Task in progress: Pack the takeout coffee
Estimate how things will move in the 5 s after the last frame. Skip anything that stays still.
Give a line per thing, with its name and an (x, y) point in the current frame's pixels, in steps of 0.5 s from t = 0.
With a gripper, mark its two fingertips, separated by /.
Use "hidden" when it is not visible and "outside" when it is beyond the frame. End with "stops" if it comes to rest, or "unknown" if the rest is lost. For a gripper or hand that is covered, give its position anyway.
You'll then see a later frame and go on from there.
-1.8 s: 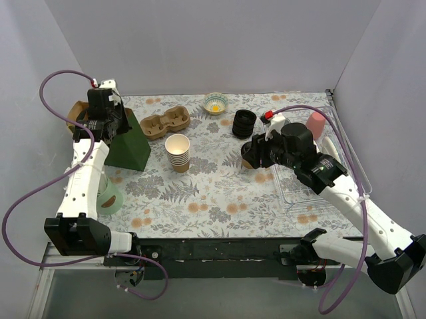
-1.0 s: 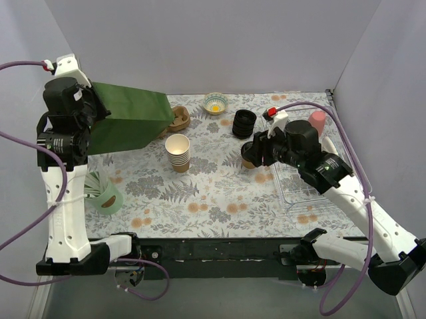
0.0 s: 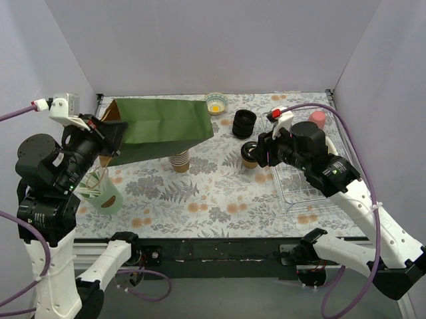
green paper bag: (153, 130) (148, 158) (163, 179) (163, 186) (163, 185) (164, 181) (164, 180) (167, 179) (194, 179) (206, 179) (207, 179)
robot's left gripper: (125, 121)/(127, 121) (120, 144)/(122, 145) (144, 168)/(146, 168) (147, 174)/(148, 174) (149, 171)/(150, 171) (152, 167)/(159, 165) (156, 163)/(162, 161) (157, 159)/(162, 156) (156, 146)/(163, 143) (131, 119)/(147, 113) (130, 105)/(147, 97)
robot's right gripper: (250, 152)/(261, 146) (252, 157)/(263, 151) (257, 162)/(268, 155) (259, 169)/(269, 162) (249, 179)/(258, 173) (248, 183)/(256, 178) (247, 184)/(255, 179) (247, 184)/(255, 179) (245, 183)/(254, 178) (249, 180)/(258, 175) (254, 173)/(264, 167)

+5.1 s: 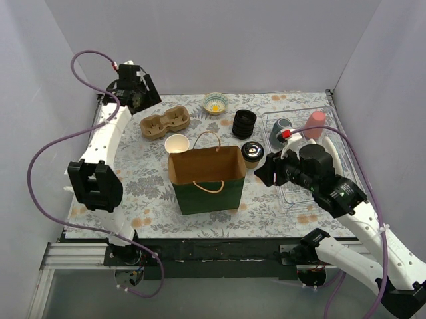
robot's left gripper: (139, 108)/(156, 101) (150, 116)/(165, 106) (156, 124)/(170, 115) (160, 122)/(168, 117) (156, 119)/(167, 114) (160, 122)/(167, 118) (157, 121)/(163, 119) (150, 122)/(162, 119) stops
robot's right gripper: (255, 171)/(266, 166) (256, 170)/(267, 165) (256, 168)/(267, 163) (256, 165)/(267, 160) (257, 165)/(268, 160) (255, 161)/(266, 156) stops

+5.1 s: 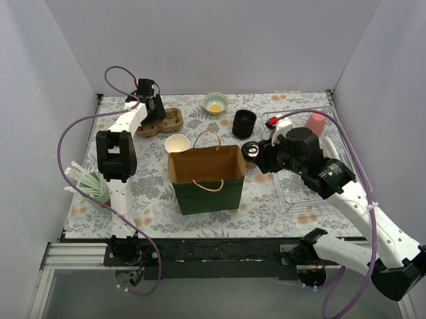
cardboard cup carrier: (158, 122) (158, 122) (158, 118) (156, 106) (154, 92) (164, 108) (168, 140) (181, 140) (198, 149) (197, 146) (200, 156)
robot's left gripper: (151, 122)/(162, 119) (152, 122)/(161, 119) (152, 119)/(160, 116) (149, 107)/(157, 104) (151, 96)/(159, 92) (158, 105)/(165, 99) (164, 145)/(169, 139) (177, 143)/(181, 137) (194, 151)/(199, 145) (192, 148)/(198, 142) (196, 159)/(203, 154)
robot's right gripper: (254, 159)/(265, 154) (254, 159)/(265, 154) (254, 159)/(265, 154) (254, 157)/(266, 152) (246, 144)/(257, 139) (252, 126)/(264, 123) (255, 137)/(267, 134) (253, 136)/(265, 133) (250, 135)/(262, 132) stops

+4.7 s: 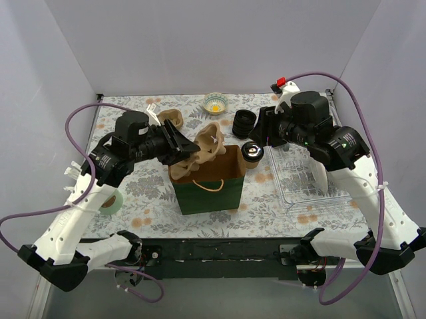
green paper bag: (207, 179) (207, 179) (207, 179) (207, 179) (206, 178) (205, 178) (204, 178) (202, 180) (200, 180) stops
cardboard cup carrier: (198, 151) (201, 160) (204, 163) (207, 166) (207, 167) (206, 167) (205, 167) (202, 167) (200, 167) (198, 168) (197, 172)
robot's left gripper: (193, 153)/(199, 148) (197, 163)/(204, 158) (199, 165)/(207, 160) (203, 168)/(212, 164) (201, 168)/(210, 165) (201, 168)/(210, 165) (199, 167)/(208, 164) (196, 168)/(205, 165) (194, 169)/(203, 166) (191, 170)/(200, 166) (188, 176)/(197, 173)
robot's right gripper: (250, 134)/(261, 131) (248, 135)/(260, 132) (247, 139)/(258, 136) (247, 146)/(257, 143) (243, 156)/(252, 155) (239, 159)/(246, 158) (238, 160)/(238, 160) (238, 161)/(238, 161) (235, 163)/(235, 163) stops

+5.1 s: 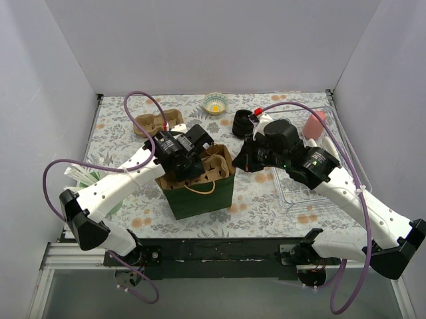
green paper bag: (197, 181) (198, 181) (197, 176) (198, 179) (196, 183) (197, 179) (198, 178) (198, 177) (198, 175) (198, 173) (198, 170)
cardboard cup carrier: (196, 173) (197, 183) (193, 181) (195, 183) (199, 188) (200, 186) (200, 185) (200, 185) (200, 185) hidden hidden
robot's left gripper: (188, 176)/(197, 173) (187, 173)/(210, 165) (183, 170)/(207, 159) (182, 176)/(206, 167) (185, 178)/(210, 169) (187, 181)/(211, 174) (185, 183)/(211, 177) (186, 182)/(212, 176) (185, 182)/(210, 176) (177, 157)/(203, 148) (154, 135)/(178, 125)
robot's right gripper: (233, 162)/(233, 162) (232, 162)/(232, 162) (232, 161)/(232, 161) (230, 157)/(233, 156) (226, 158)/(236, 154) (225, 158)/(234, 153) (218, 152)/(225, 144) (217, 149)/(224, 141) (215, 148)/(222, 141) (218, 147)/(225, 141) (228, 147)/(236, 142)

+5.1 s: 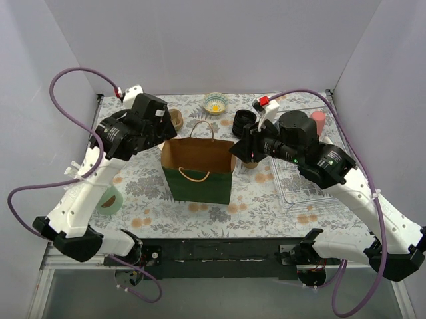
green paper bag: (198, 169) (198, 169) (198, 169) (204, 178) (205, 196) (202, 202) (201, 205) (198, 210) (197, 208) (198, 203) (202, 191)
cardboard cup carrier: hidden hidden hidden (200, 184) (208, 194) (207, 197) (206, 204) (204, 208) (203, 209) (203, 209) hidden
robot's left gripper: (146, 140)/(169, 130) (155, 157)/(172, 151) (166, 144)/(169, 144) (171, 156)/(173, 156) (177, 166)/(178, 166) (174, 171)/(175, 171) (171, 181)/(172, 181) (169, 181)/(170, 182) (168, 182)/(169, 182) (166, 178)/(169, 178) (148, 170)/(163, 169)
robot's right gripper: (229, 149)/(237, 144) (233, 152)/(241, 147) (234, 156)/(242, 151) (237, 153)/(246, 148) (245, 148)/(257, 142) (245, 139)/(264, 134) (244, 146)/(261, 139) (244, 149)/(260, 142) (244, 152)/(261, 144) stops

